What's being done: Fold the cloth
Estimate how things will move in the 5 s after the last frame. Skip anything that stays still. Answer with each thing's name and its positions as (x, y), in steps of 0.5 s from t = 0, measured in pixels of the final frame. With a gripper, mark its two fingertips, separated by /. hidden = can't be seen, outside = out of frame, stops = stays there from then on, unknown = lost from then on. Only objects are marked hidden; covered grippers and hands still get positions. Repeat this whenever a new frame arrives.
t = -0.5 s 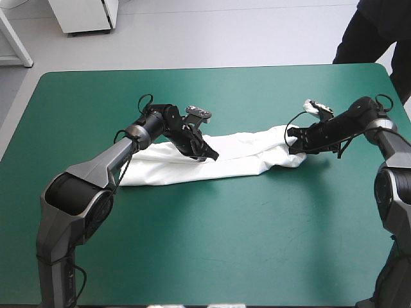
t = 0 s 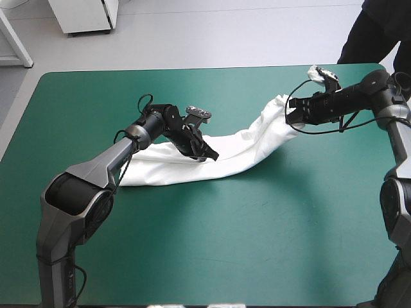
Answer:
white cloth: (210, 150) (204, 148) (198, 146) (188, 146) (178, 155) (174, 158) (174, 157) (174, 157) (174, 157) (174, 157) (220, 157)
left gripper: (216, 160)/(218, 155) (181, 139)/(183, 133) (146, 118)/(148, 111) (109, 106)/(111, 98) (101, 106)/(102, 98) (96, 107)/(97, 98) (88, 110)/(89, 101) (82, 116)/(79, 103) (90, 115)/(79, 99) (92, 115)/(82, 99) (94, 115)/(84, 99)
right gripper: (286, 119)/(288, 103) (270, 112)/(273, 101) (254, 105)/(257, 99) (215, 111)/(219, 104) (171, 136)/(174, 127) (163, 141)/(166, 130) (200, 136)/(201, 123) (235, 144)/(235, 128) (218, 156)/(220, 138) (210, 158)/(210, 140) (255, 161)/(251, 143)

